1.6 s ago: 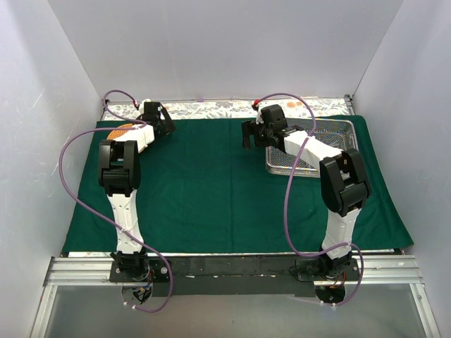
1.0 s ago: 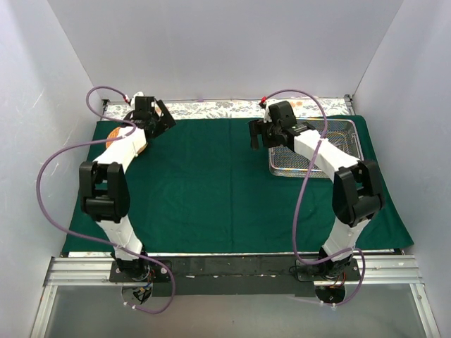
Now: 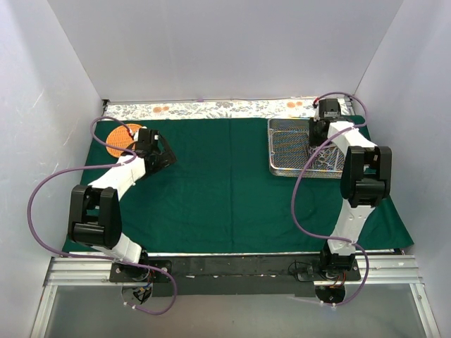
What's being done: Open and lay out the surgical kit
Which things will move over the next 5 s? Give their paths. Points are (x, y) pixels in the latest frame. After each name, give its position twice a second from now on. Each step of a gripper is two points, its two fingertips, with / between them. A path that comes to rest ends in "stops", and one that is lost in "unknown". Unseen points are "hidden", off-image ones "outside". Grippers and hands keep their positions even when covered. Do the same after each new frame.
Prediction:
steel tweezers: (310, 154) (301, 149) (291, 144) (282, 139) (268, 135) (254, 131) (247, 130) (226, 131) hidden hidden hidden
robot's left gripper: (151, 173)/(172, 161) (153, 173)/(174, 162) (157, 161)/(178, 150) (189, 143)/(208, 134) (237, 140)/(249, 136) (248, 144)/(253, 143) (252, 147)/(252, 147) (225, 147)/(225, 147) (187, 156)/(188, 156) (172, 157)/(174, 157) (168, 157)/(178, 156)
robot's right gripper: (312, 144)/(317, 144) (307, 145)/(309, 145) (306, 141)/(306, 141) (289, 128)/(289, 128) (256, 121)/(256, 121) (250, 119)/(250, 119) (250, 118)/(250, 118) (260, 127)/(267, 132) (279, 149)/(299, 151) (287, 156)/(308, 156) (287, 158)/(309, 157)

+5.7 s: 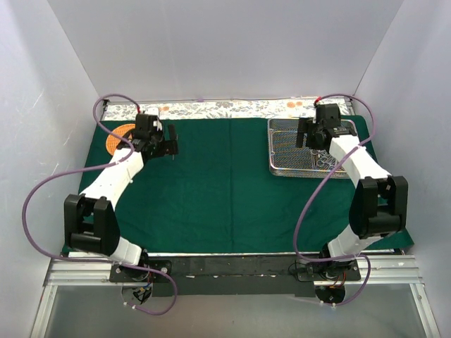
steel tweezers: (312, 149) (312, 149) (312, 149) (312, 149) (312, 149) (311, 150) (306, 151) (300, 151) (283, 143) (266, 135) (247, 131)
robot's left gripper: (150, 152)/(175, 149) (155, 171)/(178, 166) (158, 166)/(181, 160) (151, 164)/(173, 155) (152, 163)/(173, 151) (154, 160)/(175, 149) (154, 161)/(174, 150) (155, 160)/(176, 150) (173, 151)/(193, 145) (217, 132)/(234, 132) (245, 135)/(253, 135)
robot's right gripper: (300, 144)/(322, 145) (322, 144)/(339, 148) (316, 146)/(331, 149) (313, 148)/(328, 153) (309, 154)/(318, 156) (313, 158)/(317, 159) (308, 159)/(308, 159) (298, 155)/(298, 155) (290, 133)/(290, 133) (268, 125)/(268, 125) (248, 123)/(248, 123)

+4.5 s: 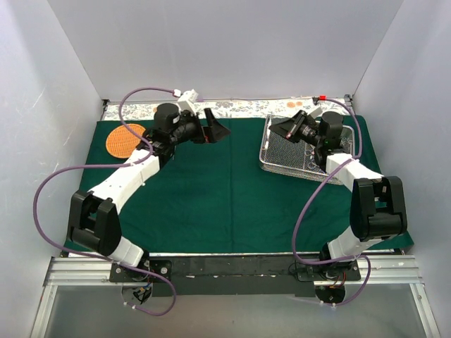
steel tweezers: (267, 135) (247, 131) (247, 131) (241, 133) (219, 141) (194, 147) (187, 146) stops
robot's left gripper: (214, 132)/(231, 132) (244, 136)/(252, 136) (250, 136)/(251, 136) (247, 141)/(247, 141) (217, 142)/(218, 142) (191, 151)/(192, 151) (186, 153)/(187, 153) (185, 151)/(187, 151) (183, 151)/(188, 151) (181, 148)/(193, 147) (164, 143)/(187, 138)
robot's right gripper: (270, 126)/(270, 126) (249, 123)/(249, 123) (248, 122)/(248, 122) (247, 124)/(249, 125) (264, 127)/(279, 128) (278, 146)/(298, 146) (280, 146)/(300, 145) (280, 146)/(300, 146) (280, 147)/(300, 146) (284, 146)/(305, 146) (311, 142)/(329, 146)

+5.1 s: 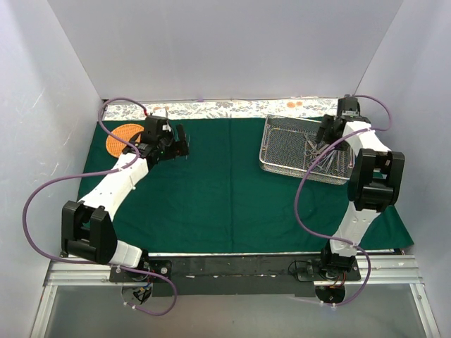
steel surgical scissors: (323, 154) (323, 154) (323, 154) (323, 154) (318, 147) (283, 144) (247, 156) (243, 174) (242, 177) stops
robot's left gripper: (165, 154)/(187, 149) (166, 155)/(188, 150) (167, 155)/(189, 150) (168, 156)/(189, 151) (168, 156)/(190, 151) (167, 158)/(188, 153) (160, 167)/(183, 161) (158, 173)/(181, 167) stops
robot's right gripper: (318, 142)/(335, 148) (324, 143)/(331, 146) (324, 145)/(329, 147) (327, 147)/(328, 148) (328, 144)/(329, 144) (284, 134)/(285, 134) (239, 150)/(239, 150) (241, 173)/(242, 173) (241, 174)/(242, 174) (235, 172)/(247, 172) (238, 143)/(255, 143)

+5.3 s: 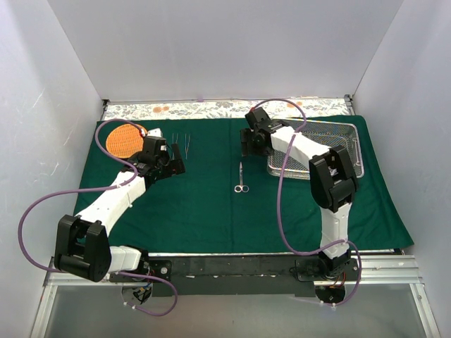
steel surgical scissors: hidden hidden (347, 159) (347, 159) (347, 159) (347, 159) (346, 159) (343, 159) (338, 157) (313, 154) (282, 156)
robot's left gripper: (159, 173)/(181, 167) (159, 171)/(182, 165) (154, 166)/(178, 159) (150, 171)/(173, 163) (151, 172)/(173, 165) (151, 171)/(174, 164) (152, 172)/(175, 165) stops
robot's right gripper: (246, 156)/(263, 155) (266, 140)/(283, 139) (329, 140)/(344, 146) (338, 158)/(345, 161) (343, 162)/(349, 164) (345, 162)/(350, 164) (345, 162)/(346, 163) (342, 163)/(344, 163) (336, 157)/(338, 157) (311, 143)/(313, 143) (278, 150)/(279, 150)

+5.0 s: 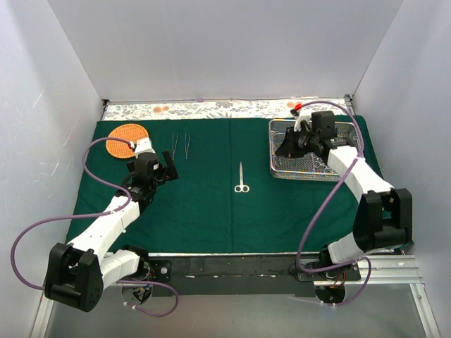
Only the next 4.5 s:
steel surgical scissors: (280, 156) (262, 195) (255, 215) (250, 214) (247, 214) stops
robot's left gripper: (150, 174)/(172, 167) (152, 178)/(176, 172) (156, 178)/(179, 172) (158, 178)/(181, 173) stops
robot's right gripper: (276, 152)/(277, 152) (261, 197)/(263, 197) (255, 217)/(256, 217) (250, 216)/(251, 216) (246, 216)/(247, 216) (245, 217)/(247, 217) (243, 217)/(245, 217) (244, 216)/(246, 216) (236, 201)/(246, 201) (283, 151)/(294, 154)

